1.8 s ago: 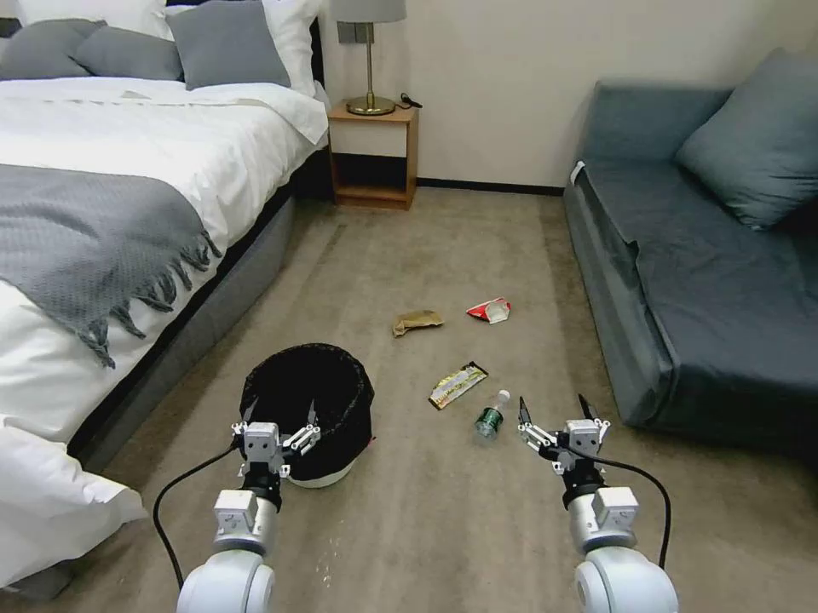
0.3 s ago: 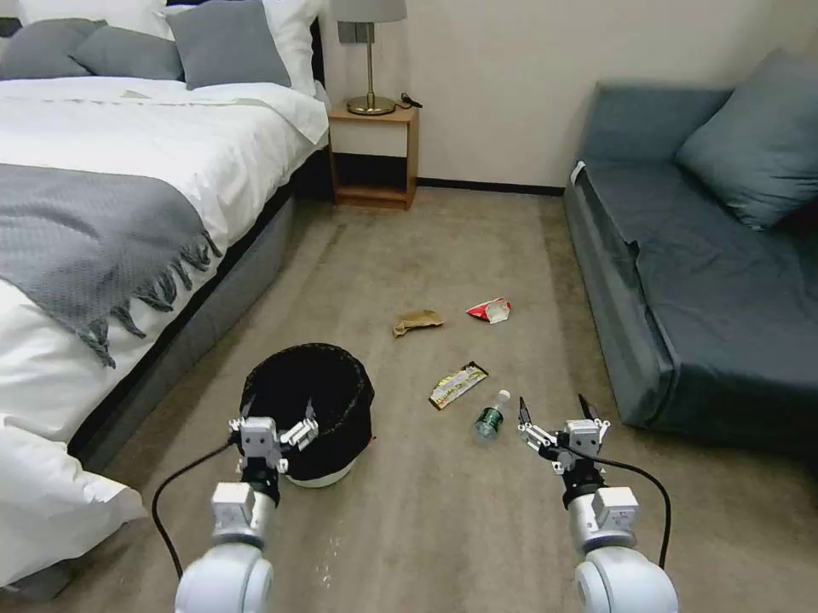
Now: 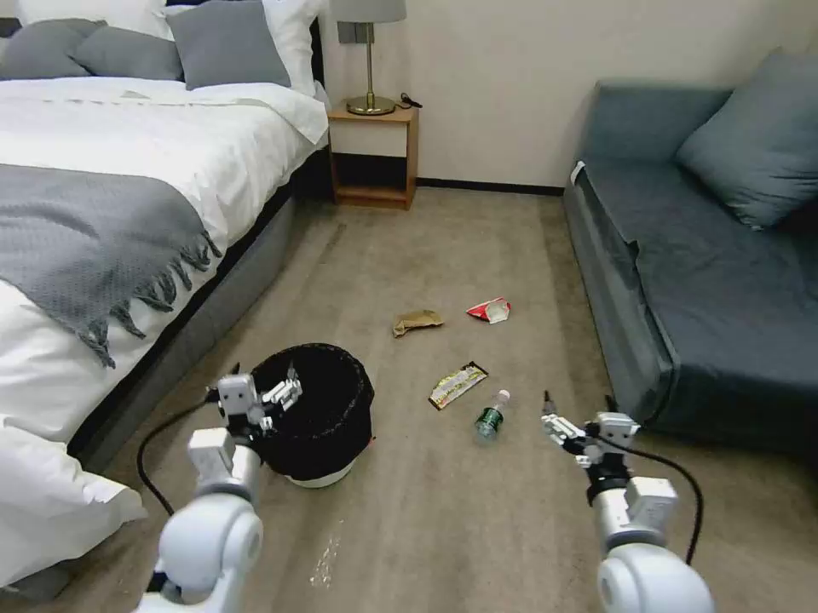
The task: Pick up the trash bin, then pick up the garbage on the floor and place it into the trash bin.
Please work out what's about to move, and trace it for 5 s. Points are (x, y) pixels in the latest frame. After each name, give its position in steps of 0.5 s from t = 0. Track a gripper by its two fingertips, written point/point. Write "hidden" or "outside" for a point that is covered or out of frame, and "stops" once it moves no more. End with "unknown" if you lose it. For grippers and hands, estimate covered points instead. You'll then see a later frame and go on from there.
trash bin with black liner: (308, 414) (308, 414) (308, 414) (308, 414) (308, 414) (308, 414) (308, 414) (298, 410) (282, 403) (269, 397) (261, 392)
robot's left gripper: (238, 371)/(294, 366) (224, 340)/(283, 334) (219, 357)/(275, 349) (201, 376)/(256, 363) (203, 383)/(255, 370) (220, 395)/(268, 383) (235, 400)/(273, 391) (248, 404)/(260, 401) (240, 391)/(243, 391) (203, 366)/(206, 366) (200, 369)/(203, 369)
robot's right gripper: (609, 402)/(548, 397) (656, 415)/(590, 396) (651, 422)/(587, 404) (652, 424)/(589, 408) (663, 422)/(598, 405) (666, 426)/(600, 409) (661, 430)/(596, 413) (655, 430)/(590, 415) (649, 429)/(585, 413) (638, 429)/(576, 412) (634, 427)/(575, 408)

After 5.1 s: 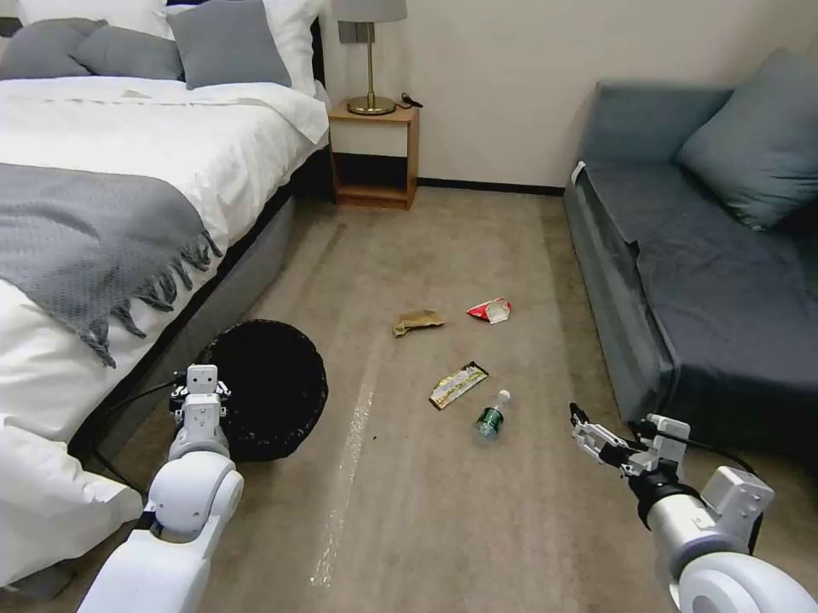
trash bin with black liner: (259, 391) (262, 397) (267, 400) (270, 403) (269, 406) (270, 407) (270, 406) (270, 405) (269, 411) (269, 418) (270, 421)
plastic bottle with green label: (491, 419) (495, 431) (498, 448) (500, 466) (505, 491) (509, 515) (512, 532) (514, 544) (514, 544) (511, 549) (510, 551)
yellow and silver snack wrapper: (459, 384) (461, 396) (463, 409) (464, 425) (466, 445) (468, 466) (469, 479) (470, 488) stops
robot's left gripper: (202, 371)/(205, 371) (206, 376)/(209, 376) (209, 379)/(212, 379) (217, 381)/(220, 381) (216, 383)/(218, 383) (219, 385)/(221, 385) (218, 384)/(221, 384) (218, 383)/(221, 383) (216, 389)/(219, 389) (216, 397)/(218, 397) (217, 400)/(220, 400)
robot's right gripper: (633, 427)/(575, 409) (633, 430)/(575, 411) (633, 433)/(574, 414) (631, 435)/(573, 416) (624, 439)/(567, 420) (624, 448)/(567, 429) (617, 460)/(562, 442) (614, 471)/(561, 455) (586, 494)/(537, 486) (580, 518)/(532, 513) (572, 510)/(525, 506)

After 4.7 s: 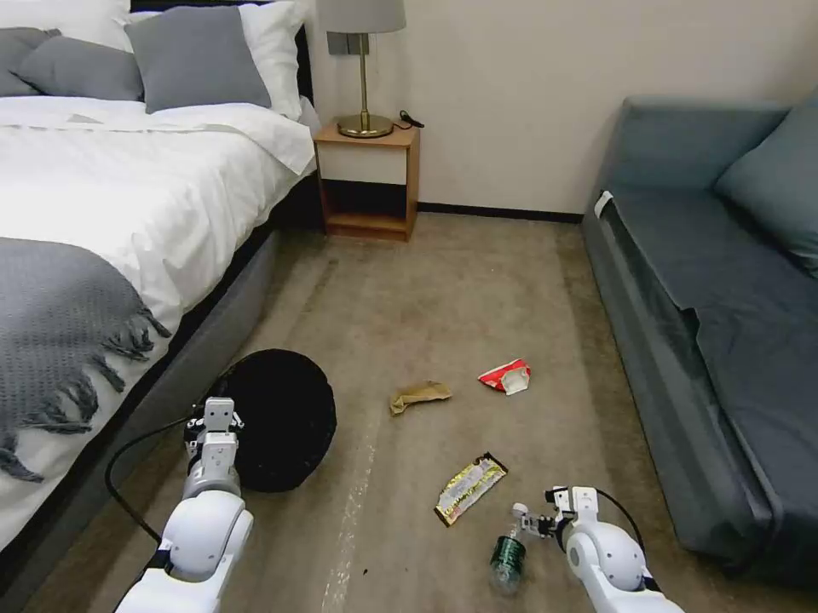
trash bin with black liner: (270, 420) (270, 421) (270, 424) (271, 428) (272, 431) (275, 431) (286, 428) (304, 426) (311, 425) stops
plastic bottle with green label: (510, 552) (510, 551) (510, 550) (510, 550) (511, 548) (512, 527) (488, 462) (410, 409) (381, 409) (352, 409) (329, 416)
robot's left gripper: (216, 399)/(219, 399) (217, 399)/(220, 399) (217, 402)/(220, 402) (219, 407)/(222, 407) (221, 410)/(224, 410) (225, 409)/(228, 409) (240, 403)/(243, 403) (265, 405)/(268, 405) (280, 401)/(283, 401) stops
robot's right gripper: (573, 523)/(526, 519) (571, 506)/(522, 503) (543, 527)/(495, 530) (540, 551)/(493, 558) (526, 556)/(502, 560) (522, 536)/(513, 537) (490, 450)/(481, 451) (393, 408)/(385, 411) (323, 414)/(315, 418) (341, 421)/(326, 427) (368, 414)/(330, 428)

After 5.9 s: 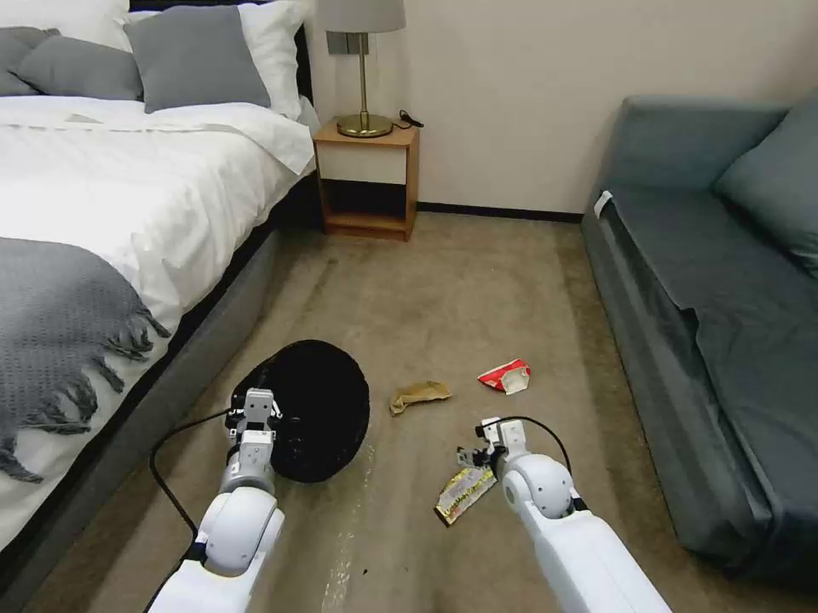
plastic bottle with green label: (295, 437) (298, 439) (300, 441) (302, 442) (306, 443) stops
yellow and silver snack wrapper: (470, 488) (470, 488) (470, 488) (471, 488) (479, 483) (487, 481) (494, 486) stops
robot's right gripper: (501, 441)/(458, 449) (512, 466)/(471, 473) (501, 468)/(462, 480) (503, 475)/(465, 489) (496, 480)/(475, 488) (487, 489)/(486, 490) (491, 487)/(491, 487) (490, 483)/(490, 483) (500, 477)/(486, 475) (527, 479)/(490, 469) (539, 486)/(499, 472)

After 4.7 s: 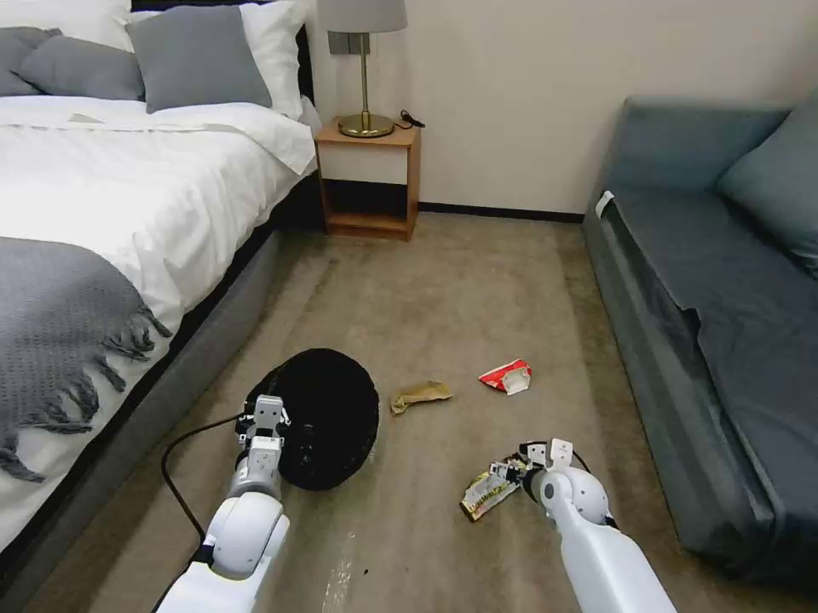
trash bin with black liner: (309, 419) (313, 420) (313, 423) (311, 423) (309, 423) (311, 423) (312, 422) (317, 420) (323, 419) (329, 418) (335, 419)
plastic bottle with green label: (307, 446) (311, 447) (311, 450) (309, 450) (308, 450) (309, 450) (311, 449) (315, 447) (320, 446) (325, 446) hidden
yellow and silver snack wrapper: (496, 487) (496, 487) (496, 487) (495, 485) (493, 484) (493, 478) (493, 472) (472, 454) (428, 421) (383, 388) (363, 402)
robot's left gripper: (268, 391)/(271, 391) (272, 392)/(275, 392) (272, 395)/(274, 395) (271, 396)/(273, 396) (268, 395)/(271, 395) (268, 395)/(271, 396) (269, 396)/(272, 396) (272, 391)/(274, 392) (278, 389)/(280, 390) (290, 389)/(293, 389) (297, 394)/(299, 394)
robot's right gripper: (533, 481)/(492, 469) (537, 489)/(497, 476) (529, 491)/(489, 480) (517, 491)/(477, 484) (513, 493)/(473, 491) (505, 493)/(478, 491) (493, 486)/(484, 486) (488, 470)/(488, 470) (471, 430)/(471, 430) (382, 395)/(382, 395) (358, 414)/(358, 414)

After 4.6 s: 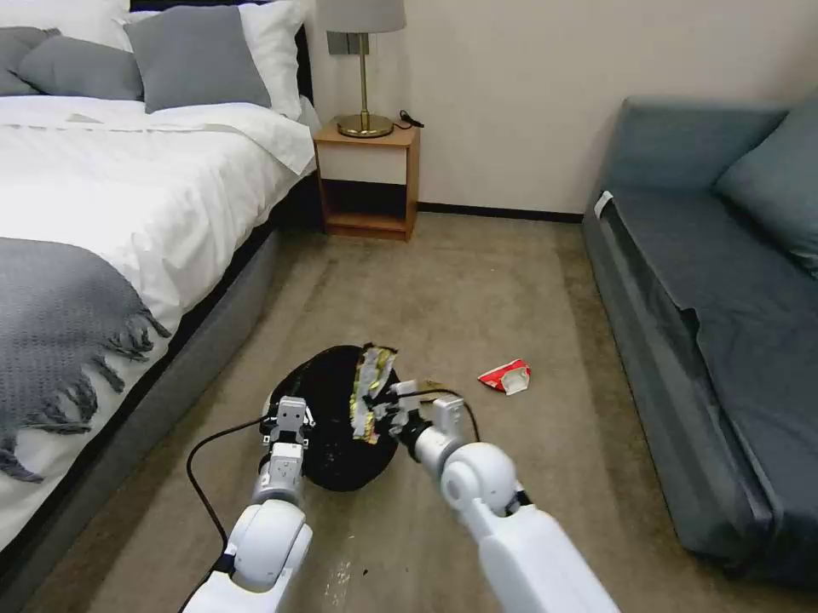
yellow and silver snack wrapper: (371, 393) (361, 405) (355, 414) (357, 414) (354, 409) (351, 408) (348, 412) stops
robot's right gripper: (370, 398)/(370, 398) (358, 417)/(358, 417) (366, 419)/(349, 424) (406, 395)/(363, 402) (474, 383)/(429, 379) (533, 414)/(487, 408) (558, 429)/(513, 420) (562, 429)/(518, 418) (562, 434)/(518, 423) stops

